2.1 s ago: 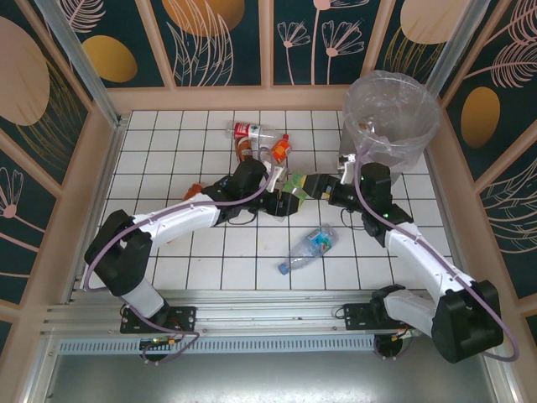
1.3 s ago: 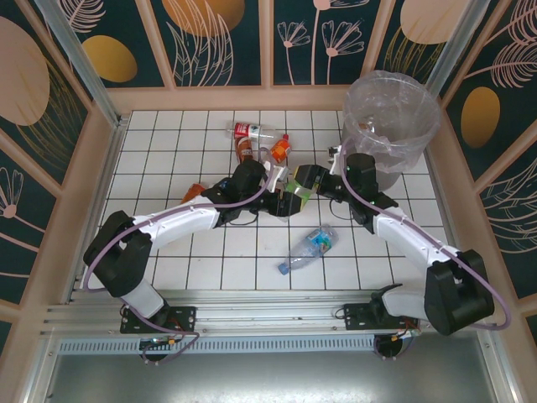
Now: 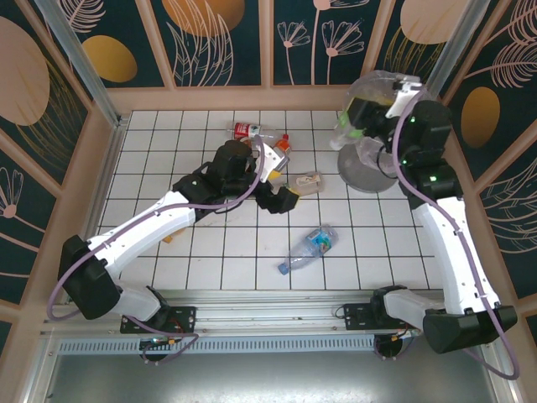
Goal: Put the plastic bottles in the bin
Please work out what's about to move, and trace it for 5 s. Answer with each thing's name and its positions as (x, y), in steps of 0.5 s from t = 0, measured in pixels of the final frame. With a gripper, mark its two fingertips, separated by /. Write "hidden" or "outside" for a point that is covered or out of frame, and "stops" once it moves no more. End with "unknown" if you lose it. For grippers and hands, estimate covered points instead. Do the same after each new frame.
green-label plastic bottle: (352, 124) (378, 103) (388, 108) hidden hidden (388, 123) stops
robot's left gripper: (281, 175)/(299, 195) (270, 179)/(289, 202) (270, 178)/(290, 200) (271, 177)/(291, 199) (271, 178)/(291, 200) (272, 178)/(291, 200) (271, 178)/(291, 200) (277, 188)/(296, 208) (288, 219)/(308, 236) (293, 239)/(311, 255) (297, 245)/(314, 260)
robot's right gripper: (354, 99)/(371, 100) (386, 63)/(407, 68) (399, 73)/(420, 78) (398, 92)/(417, 95) (393, 108)/(413, 108) (391, 100)/(419, 101) (395, 104)/(417, 108) (378, 135)/(401, 143) (348, 181)/(367, 189) (343, 192)/(363, 199) (344, 192)/(364, 199)

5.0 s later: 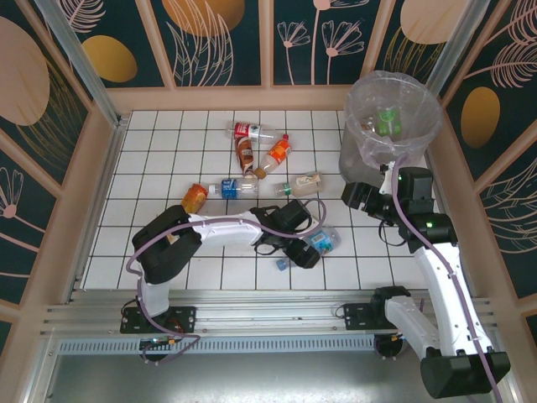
clear bottle with blue cap: (311, 248) (315, 242) (320, 237) (323, 232) (327, 227) (329, 217) (340, 175) (372, 124) (394, 106) (385, 113) (374, 117)
robot's left gripper: (297, 245)/(314, 260) (298, 247)/(313, 260) (301, 246)/(316, 257) (316, 235)/(331, 243) (320, 232)/(335, 238) (318, 228)/(338, 236) (305, 204)/(326, 219) (291, 186)/(311, 206) (268, 161)/(289, 178) (266, 165)/(286, 182) (266, 165)/(286, 182)
robot's right gripper: (344, 192)/(364, 199) (347, 188)/(368, 196) (347, 191)/(367, 201) (338, 195)/(359, 208) (329, 198)/(346, 210) (330, 197)/(342, 205) (342, 145)/(356, 151) (388, 79)/(410, 85) (413, 65)/(437, 72) (380, 76)/(400, 79) (360, 96)/(380, 97)

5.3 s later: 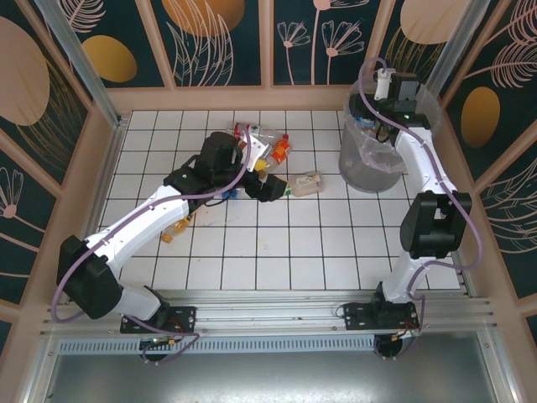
robot's left gripper: (266, 166)/(286, 183) (267, 166)/(287, 183) (267, 167)/(287, 184) (268, 167)/(287, 184) (262, 169)/(283, 187) (271, 167)/(289, 184) (285, 170)/(300, 189) (291, 178)/(305, 193) (302, 182)/(312, 191) (301, 185)/(315, 199) (304, 188)/(315, 199)
robot's right gripper: (354, 101)/(378, 101) (358, 97)/(383, 100) (362, 96)/(380, 98) (364, 104)/(376, 106) (366, 104)/(383, 108) (375, 113)/(399, 118) (366, 145)/(388, 149) (364, 152)/(386, 157) (363, 157)/(384, 162) (361, 161)/(381, 167) (361, 162)/(380, 168)

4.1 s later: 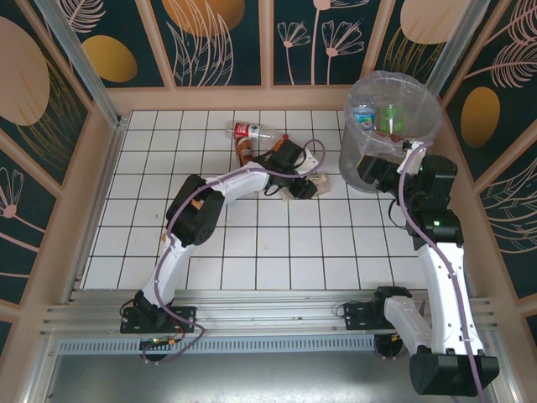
clear bottle with beige label: (306, 187) (307, 188) (307, 188) (305, 186) (302, 184) (304, 183) (320, 157) (380, 110) hidden hidden hidden
robot's left gripper: (302, 181)/(312, 191) (301, 185)/(316, 199) (304, 189)/(315, 199) (301, 183)/(313, 190) (298, 182)/(309, 187) (302, 183)/(312, 189) (299, 168)/(317, 183) (281, 162)/(302, 184) (274, 164)/(296, 187) (275, 168)/(296, 191) (275, 168)/(295, 191)
robot's right gripper: (363, 158)/(383, 164) (361, 162)/(381, 167) (360, 162)/(379, 168) (335, 169)/(354, 173) (310, 168)/(331, 175) (303, 166)/(316, 171) (317, 142)/(332, 145) (384, 83)/(408, 87) (408, 83)/(431, 87) (424, 93)/(445, 99) (412, 90)/(432, 94)

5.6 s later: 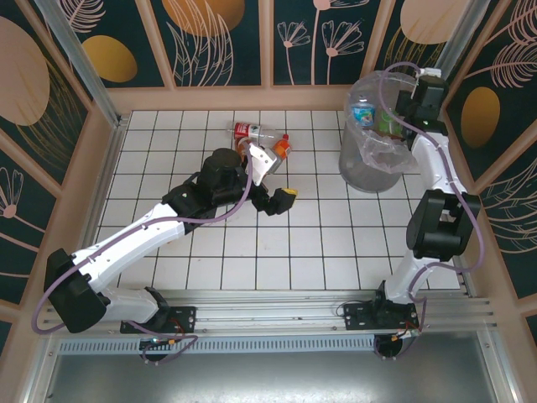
blue-label bottle with white cap: hidden hidden hidden hidden (235, 189) (235, 189) (240, 191) (250, 199) (260, 208) (265, 207) (275, 201)
robot's left gripper: (275, 168)/(296, 192) (275, 169)/(296, 192) (272, 167)/(294, 188) (262, 166)/(286, 182) (252, 171)/(275, 185) (231, 177)/(251, 195) (228, 183)/(246, 199) (240, 191)/(255, 201) (247, 207)/(265, 220) (255, 209)/(267, 218) (268, 200)/(280, 206)
robot's right gripper: (407, 96)/(429, 99) (396, 101)/(423, 104) (402, 90)/(431, 96) (382, 109)/(407, 115) (318, 161)/(336, 158) (311, 178)/(328, 176) (311, 178)/(328, 176) (309, 178)/(326, 177) (308, 179)/(324, 178) (309, 178)/(326, 178) (307, 182)/(324, 190)

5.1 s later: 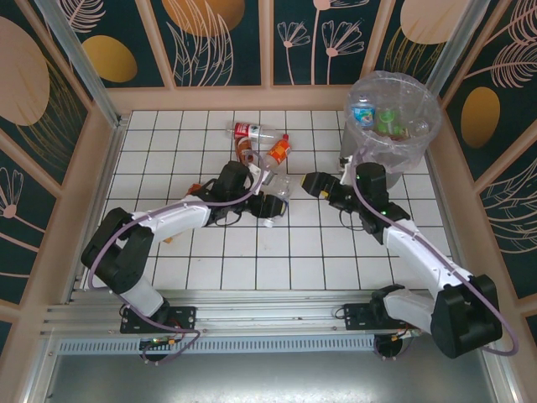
blue-label bottle with white cap: (278, 199) (285, 199) (288, 198) (294, 194) (321, 159) (365, 110) (393, 97) (387, 103) (380, 104) stops
robot's left gripper: (271, 201)/(282, 206) (278, 197)/(289, 202) (281, 200)/(291, 204) (278, 196)/(295, 204) (269, 178)/(287, 195) (255, 162)/(277, 184) (253, 164)/(275, 187) (256, 166)/(277, 189) (257, 169)/(278, 192) stops
robot's right gripper: (303, 181)/(319, 189) (285, 184)/(302, 193) (279, 179)/(293, 185) (283, 178)/(294, 182) (307, 144)/(321, 144) (363, 84)/(383, 86) (407, 74)/(427, 81) (392, 72)/(408, 79) (379, 81)/(401, 89) (386, 75)/(402, 82) (378, 83)/(388, 87)

